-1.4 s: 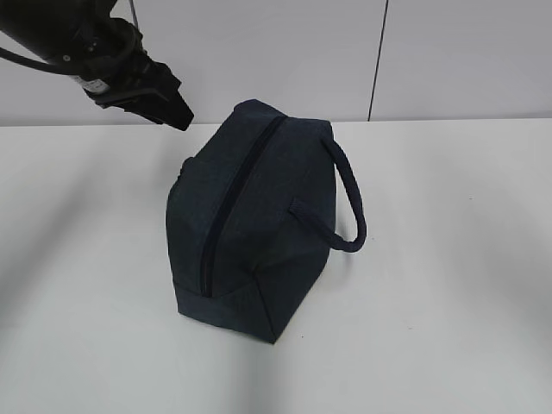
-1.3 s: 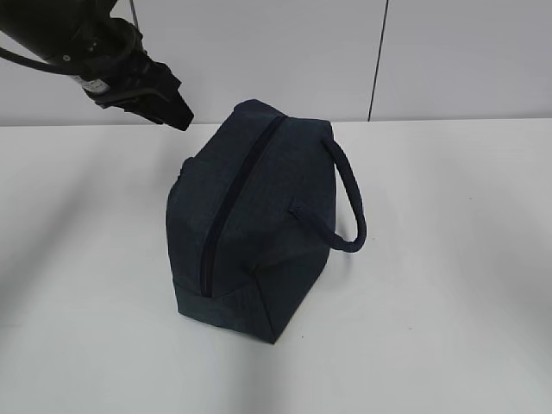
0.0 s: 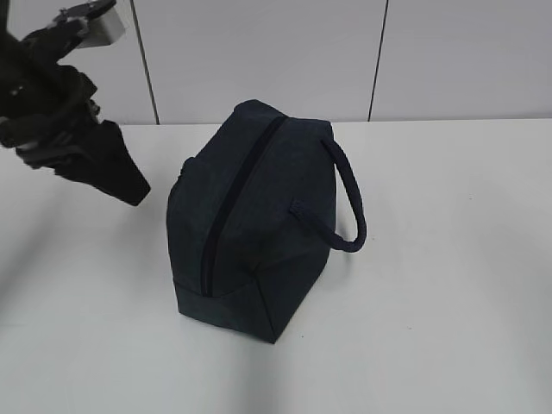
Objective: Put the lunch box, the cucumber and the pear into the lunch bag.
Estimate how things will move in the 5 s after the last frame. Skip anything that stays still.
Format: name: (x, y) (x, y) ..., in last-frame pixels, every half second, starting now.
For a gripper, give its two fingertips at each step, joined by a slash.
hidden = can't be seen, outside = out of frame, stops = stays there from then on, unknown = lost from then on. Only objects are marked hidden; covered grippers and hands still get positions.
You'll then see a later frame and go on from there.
robot's left gripper: (127, 189)/(142, 194) (19, 200)/(34, 212) outside stops

